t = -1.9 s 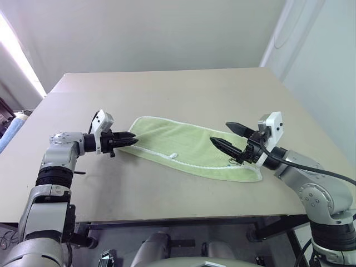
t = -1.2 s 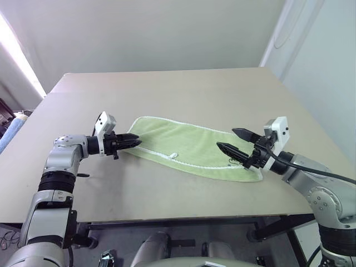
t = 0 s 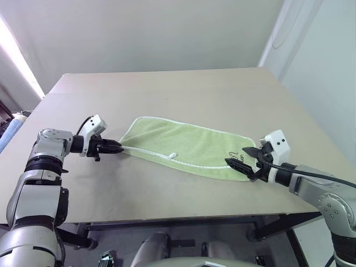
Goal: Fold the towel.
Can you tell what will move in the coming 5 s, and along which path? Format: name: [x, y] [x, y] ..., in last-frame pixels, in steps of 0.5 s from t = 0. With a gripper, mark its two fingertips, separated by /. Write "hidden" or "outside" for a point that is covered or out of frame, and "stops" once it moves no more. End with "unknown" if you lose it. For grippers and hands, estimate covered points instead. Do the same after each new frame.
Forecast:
light green towel: [189, 149] [189, 149] [189, 149] [189, 149] [189, 149] [189, 148] [194, 126] [200, 112] [192, 127] [178, 147] [174, 157]
left gripper: [122, 145]/[124, 150] [125, 144]/[128, 150] [124, 146]/[127, 151] [123, 148]/[126, 152] [123, 149]/[125, 153] [122, 149]/[125, 152] [130, 108]/[132, 110] [128, 94]/[130, 96] [115, 119]/[117, 120] [102, 147]/[104, 149] [99, 165]/[102, 167]
right gripper: [225, 159]/[242, 149] [225, 159]/[243, 149] [228, 162]/[245, 152] [230, 166]/[247, 156] [236, 170]/[248, 163] [242, 166]/[246, 163] [259, 123]/[262, 122] [266, 101]/[268, 100] [256, 120]/[259, 119] [250, 152]/[254, 150] [246, 166]/[250, 164]

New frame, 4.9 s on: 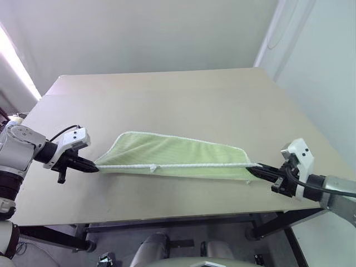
light green towel: [173, 157] [178, 157] [183, 156] [185, 155] [184, 154] [184, 154] [184, 154] [184, 154] [184, 154] [193, 155] [198, 156]
left gripper: [97, 167]/[99, 170] [110, 154]/[112, 156] [122, 140]/[124, 142] [130, 132]/[132, 134] [127, 125]/[135, 133] [131, 108]/[145, 118] [156, 121]/[165, 133] [163, 134]/[168, 150] [167, 142]/[169, 160] [164, 142]/[166, 160] [161, 140]/[164, 157]
right gripper: [246, 167]/[250, 165] [247, 162]/[251, 160] [249, 156]/[252, 155] [247, 152]/[250, 152] [240, 153]/[255, 148] [254, 129]/[256, 134] [231, 158]/[235, 172] [238, 159]/[241, 176] [244, 162]/[247, 175] [258, 167]/[260, 172] [260, 164]/[262, 166]

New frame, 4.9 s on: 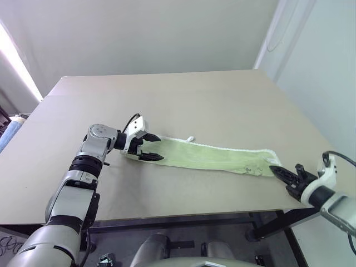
light green towel: [201, 156] [186, 154] [175, 153] [173, 154] [171, 154] [169, 155] [169, 155] [169, 155] [169, 155] [171, 155] [171, 152]
left gripper: [161, 140]/[164, 158] [163, 137]/[166, 155] [163, 135]/[167, 153] [163, 136]/[167, 154] [164, 136]/[168, 154] [164, 134]/[168, 152] [152, 132]/[157, 148] [130, 136]/[136, 143] [127, 143]/[130, 145] [133, 147]/[135, 148] [131, 143]/[133, 144]
right gripper: [269, 166]/[271, 169] [222, 156]/[224, 158] [190, 151]/[192, 153] [178, 150]/[180, 152] [177, 145]/[185, 146] [185, 146]/[201, 141] [183, 150]/[199, 143] [183, 137]/[200, 133] [178, 140]/[193, 135] [177, 157]/[192, 145] [191, 168]/[205, 152]

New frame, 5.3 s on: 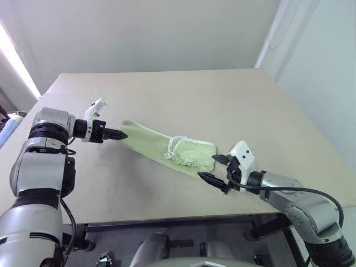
light green towel: [170, 149] [177, 152] [187, 152] [192, 154] [192, 154] [192, 155] [191, 155] [190, 155] stops
left gripper: [126, 135]/[128, 136] [152, 133]/[154, 135] [187, 142]/[189, 144] [203, 146]/[205, 148] [198, 145]/[200, 149] [193, 143]/[196, 149] [190, 142]/[192, 151] [187, 143]/[188, 152] [183, 144]/[185, 154] [181, 134]/[181, 143] [165, 134]/[167, 142]
right gripper: [197, 172]/[211, 156] [198, 176]/[212, 160] [199, 178]/[215, 162] [204, 178]/[221, 164] [207, 164]/[224, 152] [209, 149]/[228, 140] [211, 135]/[230, 129] [205, 137]/[224, 130] [198, 139]/[217, 131] [194, 130]/[212, 122] [175, 165]/[188, 146]

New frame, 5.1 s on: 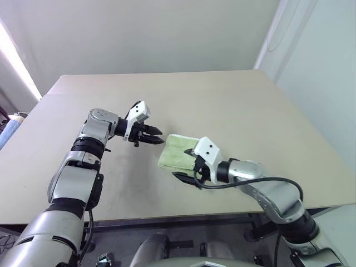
light green towel: [187, 156] [188, 154] [188, 153] [187, 153] [188, 151] [191, 147] [195, 140] [240, 137] [281, 150] stops
left gripper: [162, 133]/[165, 142] [163, 141]/[165, 150] [161, 147]/[162, 156] [161, 147]/[162, 156] [162, 145]/[163, 154] [163, 144]/[164, 153] [163, 144]/[164, 153] [165, 144]/[166, 153] stops
right gripper: [172, 172]/[184, 151] [176, 174]/[186, 153] [181, 171]/[190, 150] [180, 171]/[185, 148] [180, 165]/[185, 143] [183, 156]/[187, 139] [188, 145]/[191, 137] [229, 138]/[232, 133] [266, 149]/[271, 142] [265, 147]/[282, 134] [263, 115]/[288, 112]

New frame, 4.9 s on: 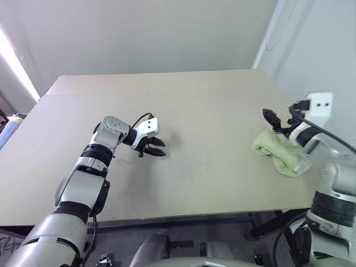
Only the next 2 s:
left gripper: [165, 146]/[166, 155] [166, 145]/[167, 155] [166, 145]/[166, 155] [166, 134]/[168, 142] [159, 130]/[161, 138]
right gripper: [263, 109]/[289, 107] [263, 138]/[282, 135] [270, 129]/[289, 126] [256, 134]/[277, 128] [216, 159]/[231, 144]

